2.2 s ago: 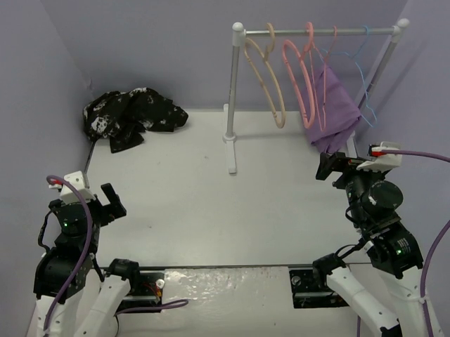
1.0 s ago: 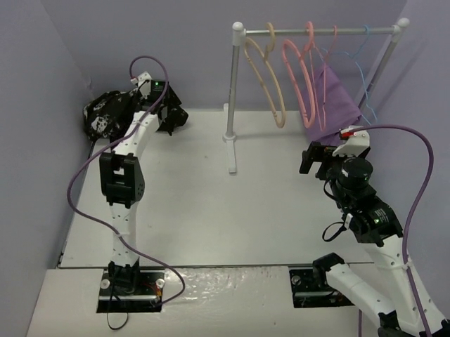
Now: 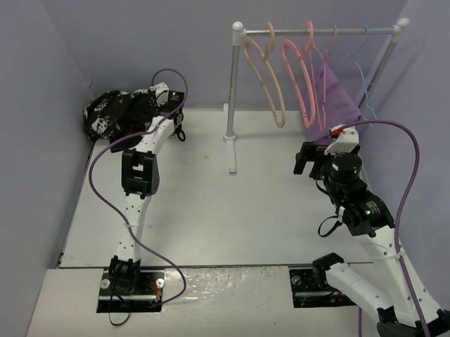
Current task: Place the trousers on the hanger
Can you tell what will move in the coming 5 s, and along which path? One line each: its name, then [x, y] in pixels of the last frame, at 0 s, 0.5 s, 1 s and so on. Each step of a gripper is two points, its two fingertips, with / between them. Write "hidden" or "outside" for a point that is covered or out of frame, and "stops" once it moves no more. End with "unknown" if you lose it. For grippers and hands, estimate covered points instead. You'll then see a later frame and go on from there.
black and white patterned trousers: [131, 116] [153, 139] [188, 183] [186, 194] [192, 196] [225, 195] [238, 195] [237, 195] [242, 194] stops
left gripper: [172, 112]/[169, 113] [164, 141]/[161, 143] [162, 199]/[159, 202] [158, 197]/[153, 205] [169, 184]/[162, 201] [181, 177]/[178, 197] [189, 171]/[187, 191] [178, 164]/[179, 187] [172, 175]/[173, 187] [172, 183]/[171, 187] [139, 172]/[137, 175]
right gripper: [296, 173]/[312, 178] [287, 178]/[303, 181] [257, 183]/[270, 193] [231, 194]/[235, 208] [244, 201]/[246, 205] [286, 172]/[288, 175] [284, 186]/[287, 191] [282, 194]/[286, 200] [293, 194]/[296, 198] [299, 194]/[302, 197] [314, 189]/[316, 192]

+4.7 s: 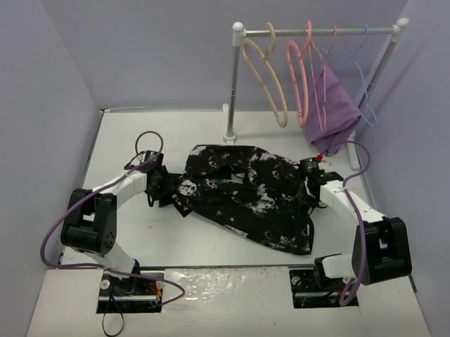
black and white patterned trousers: [245, 194] [244, 193] [239, 194] [237, 195] [236, 195] [240, 188] stops
left gripper: [173, 183]/[172, 187] [122, 166]/[120, 169] [95, 158]/[92, 160] [92, 169]/[79, 176] [129, 187]/[113, 204] [143, 172]/[127, 187] [122, 143]/[102, 165] [120, 137]/[101, 159] [123, 139]/[106, 157] [117, 142]/[112, 147] [101, 129]/[98, 132]
right gripper: [299, 194]/[302, 197] [321, 186]/[324, 189] [331, 180]/[334, 183] [298, 178]/[308, 192] [246, 194]/[256, 211] [256, 197]/[263, 216] [258, 184]/[265, 203] [253, 180]/[260, 199] [248, 182]/[256, 201] [247, 182]/[255, 201] [255, 183]/[263, 202]

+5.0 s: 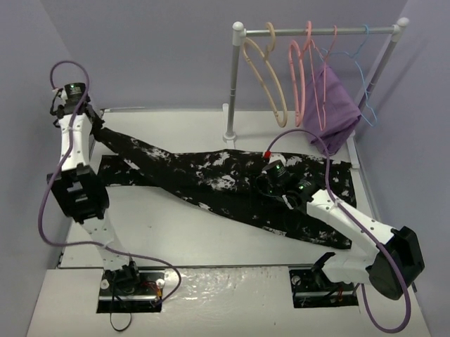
black and white patterned trousers: [238, 187] [225, 193] [224, 195] [222, 197] [220, 199] [219, 199] [220, 198] [221, 192] stops
left gripper: [100, 128]/[97, 131] [96, 186]/[91, 190] [133, 161]/[120, 173] [136, 156]/[121, 170] [131, 156]/[115, 170] [138, 158]/[123, 171] [147, 157]/[132, 170] [155, 150]/[139, 162] [151, 139]/[135, 151] [150, 179]/[130, 193] [152, 196]/[134, 208]
right gripper: [256, 183]/[264, 202] [261, 177]/[269, 196] [256, 187]/[265, 206] [259, 190]/[268, 209] [265, 193]/[274, 211] [289, 179]/[301, 195] [309, 166]/[322, 179] [314, 155]/[327, 169] [316, 149]/[330, 163] [288, 173]/[302, 186] [275, 195]/[291, 206]

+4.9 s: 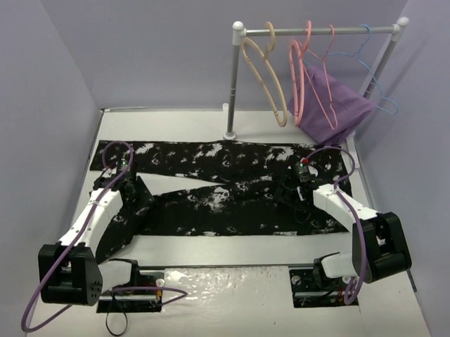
black and white patterned trousers: [221, 191] [221, 189] [224, 185] [226, 183] [224, 185] [221, 188] [222, 189] [225, 193] stops
left gripper: [151, 197]/[133, 210] [157, 190]/[140, 202] [160, 176]/[143, 188] [150, 171]/[133, 183] [135, 183]/[119, 196] [134, 187]/[117, 199] [145, 179]/[125, 189] [149, 177]/[128, 186] [158, 161]/[139, 171] [159, 150]/[143, 162] [148, 153]/[132, 165]
right gripper: [275, 195]/[290, 206] [276, 194]/[291, 206] [280, 193]/[295, 205] [268, 189]/[278, 204] [264, 193]/[270, 210] [274, 197]/[284, 212] [293, 196]/[307, 209] [309, 190]/[323, 206] [310, 176]/[323, 192] [305, 166]/[319, 179] [300, 158]/[314, 172]

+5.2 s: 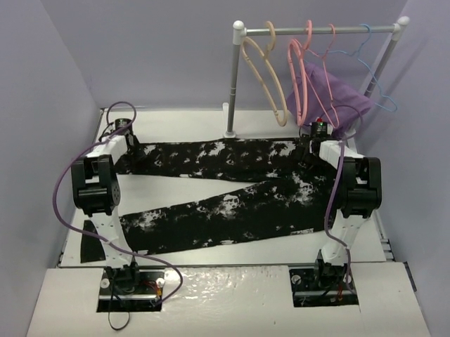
black and white patterned trousers: [226, 194] [226, 194] [227, 188] [228, 183] stops
left gripper: [145, 154]/[129, 166] [135, 171]/[115, 186] [147, 173]/[129, 187] [160, 175]/[143, 188] [141, 199]/[121, 224] [136, 198]/[119, 219] [131, 196]/[117, 213] [128, 193]/[120, 203] [126, 191]/[123, 196] [124, 191]/[121, 195] [120, 193]/[118, 197]
right gripper: [299, 156]/[312, 169] [315, 147]/[328, 162] [311, 164]/[323, 179] [306, 181]/[319, 196] [312, 168]/[326, 183] [306, 175]/[321, 188] [300, 181]/[317, 194] [298, 192]/[319, 210] [300, 205]/[324, 229] [302, 209]/[319, 230] [312, 206]/[315, 210]

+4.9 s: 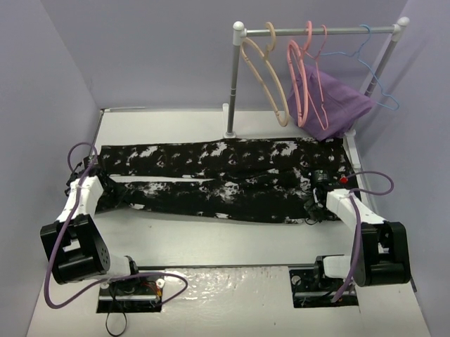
black and white patterned trousers: [229, 181] [228, 178] [230, 180] [232, 179] [234, 171] [232, 171] [239, 178] [243, 182] stops
left gripper: [122, 192]/[119, 196] [115, 199]/[113, 203] [107, 203]/[105, 207] [113, 184]/[111, 187] [109, 166]/[106, 170] [99, 174]/[97, 177] [103, 175]/[100, 178] [118, 154]/[115, 157] [116, 160]/[113, 164] [124, 150]/[121, 153] [131, 140]/[129, 143]
right gripper: [310, 209]/[314, 212] [320, 196]/[323, 200] [327, 197]/[329, 200] [319, 174]/[322, 177] [322, 154]/[325, 157] [338, 165]/[341, 169] [338, 172]/[341, 176] [319, 161]/[322, 165] [313, 163]/[316, 167] [309, 161]/[312, 165] [304, 159]/[307, 162]

